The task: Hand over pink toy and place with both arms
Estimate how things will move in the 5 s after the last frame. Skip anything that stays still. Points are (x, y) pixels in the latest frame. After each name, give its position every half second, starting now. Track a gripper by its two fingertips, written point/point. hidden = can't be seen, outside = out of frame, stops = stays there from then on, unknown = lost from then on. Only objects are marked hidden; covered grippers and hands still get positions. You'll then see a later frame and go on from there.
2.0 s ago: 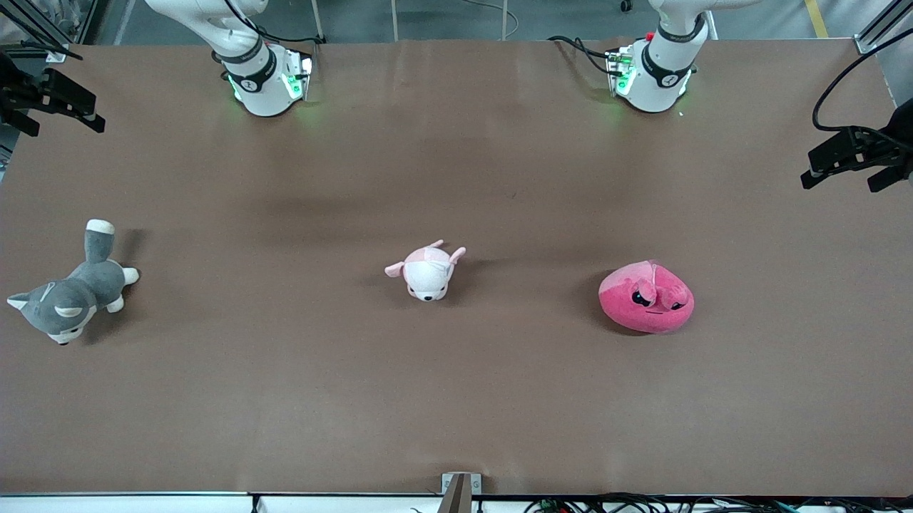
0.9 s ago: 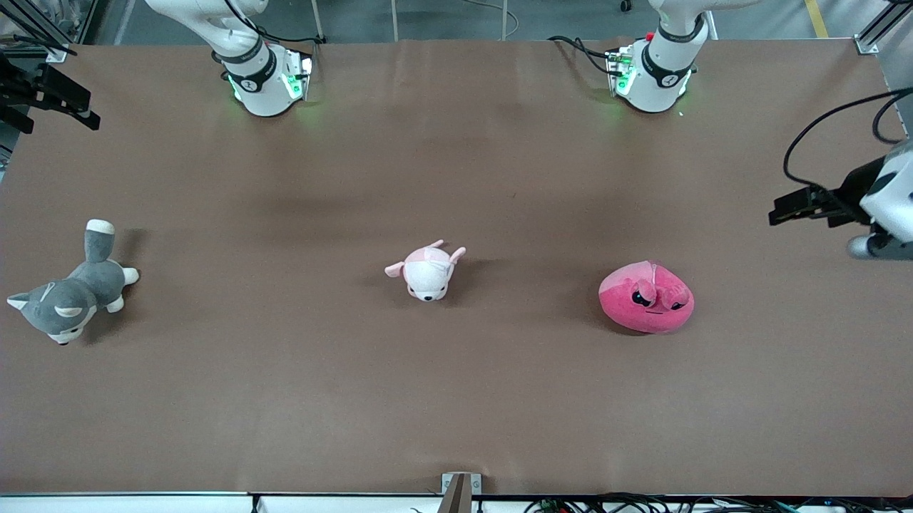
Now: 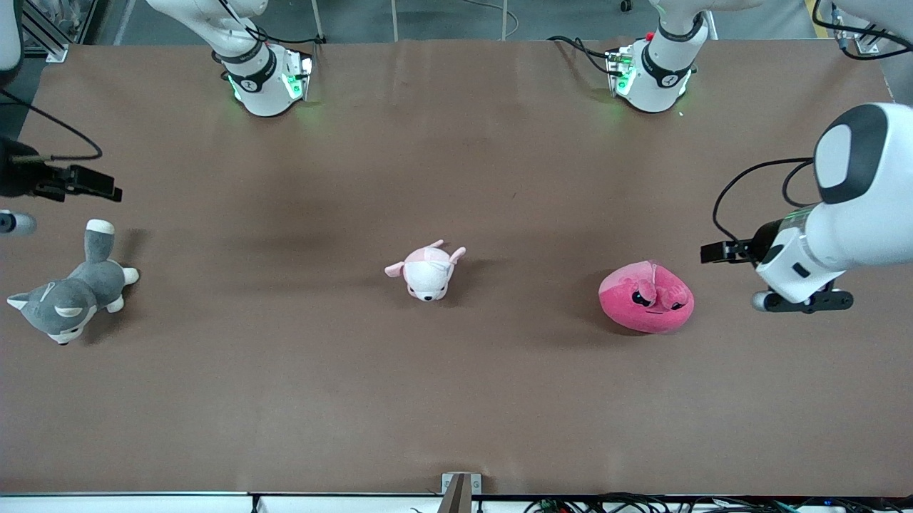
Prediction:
bright pink round plush toy: (646, 298) (646, 298) (646, 298) (646, 298) (645, 297) (630, 295) (599, 292) (503, 269) (434, 257) (378, 234) (378, 235)
robot's left gripper: (704, 260)/(750, 258) (685, 283)/(725, 280) (672, 300)/(710, 296) (663, 304)/(697, 301) (666, 301)/(679, 300) (653, 301)/(659, 301) (613, 289)/(619, 289) (521, 262)/(527, 262) (444, 236)/(450, 237) (389, 214)/(395, 215) (386, 215)/(393, 215)
robot's right gripper: (66, 197)/(118, 197) (72, 206)/(124, 206) (73, 206)/(125, 206) (79, 205)/(131, 207) (83, 204)/(134, 209) (85, 204)/(136, 209) (86, 205)/(137, 210) (110, 219)/(159, 225) (195, 225)/(239, 238) (268, 205)/(310, 223) (300, 189)/(324, 226)

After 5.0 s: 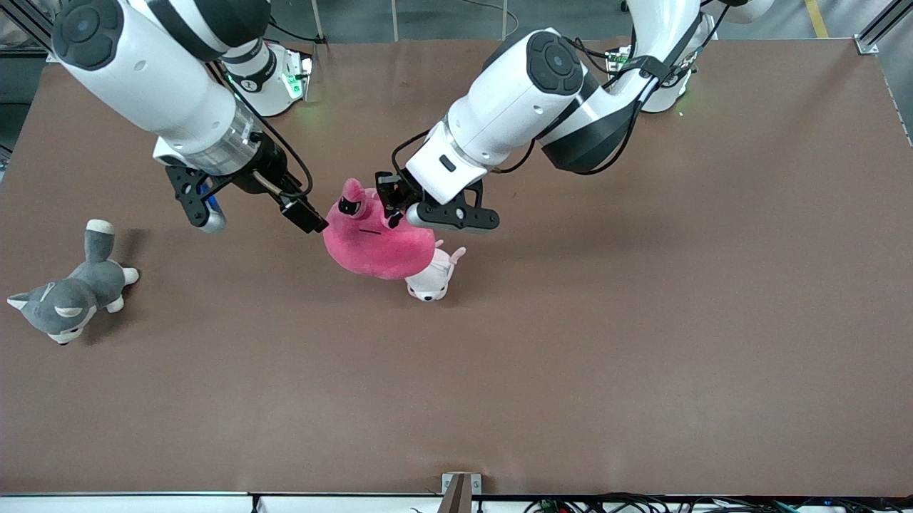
bright pink round plush toy: (378, 235) (381, 235) (381, 236) (381, 238) (381, 238) (382, 237) (293, 244) (223, 254) (219, 258) (226, 263) (234, 268)
robot's left gripper: (386, 215)/(393, 215) (386, 215)/(393, 215) (384, 216)/(391, 217) (384, 216)/(390, 217) (384, 216)/(390, 217) (383, 216)/(390, 217) (371, 210)/(381, 212) (360, 199)/(408, 208) (467, 166)/(524, 174) (606, 140)/(666, 149) (696, 144)/(755, 150)
robot's right gripper: (297, 190)/(323, 226) (330, 182)/(343, 225) (356, 180)/(367, 223) (361, 189)/(369, 220) (354, 185)/(365, 223) (358, 200)/(361, 210) (300, 211)/(304, 217) (185, 234)/(190, 239) (174, 237)/(179, 241) (198, 247)/(202, 250) (204, 253)/(212, 259)

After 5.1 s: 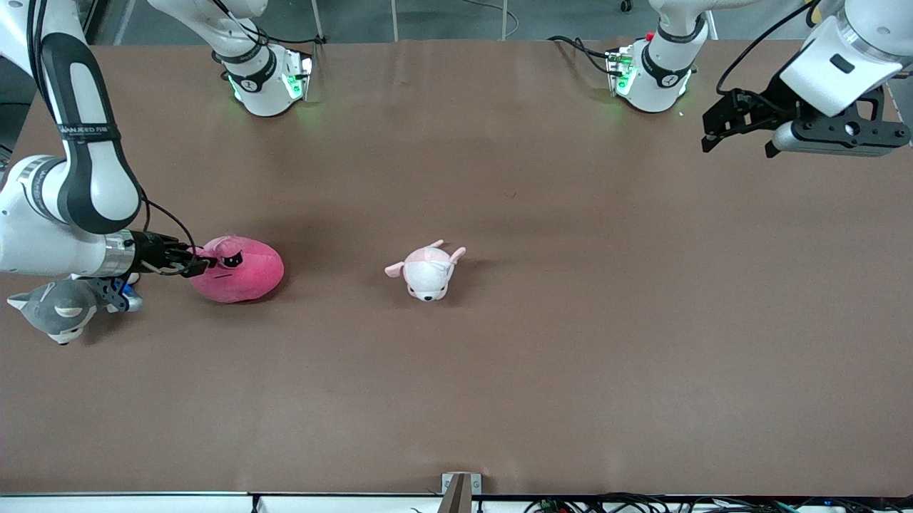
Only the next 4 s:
robot's left gripper: (704, 149)/(763, 154) (725, 156)/(785, 158) (741, 157)/(804, 159) (744, 164)/(808, 165) (742, 166)/(805, 168) (746, 172)/(808, 172) (754, 172)/(816, 172) (764, 174)/(826, 173) (765, 174)/(827, 173)
robot's right gripper: (201, 252)/(213, 261) (160, 254)/(192, 268) (69, 220)/(118, 226) (32, 197)/(88, 202) (38, 192)/(96, 194) (49, 181)/(106, 182) (53, 160)/(109, 162) (39, 136)/(98, 138) (30, 135)/(91, 136)

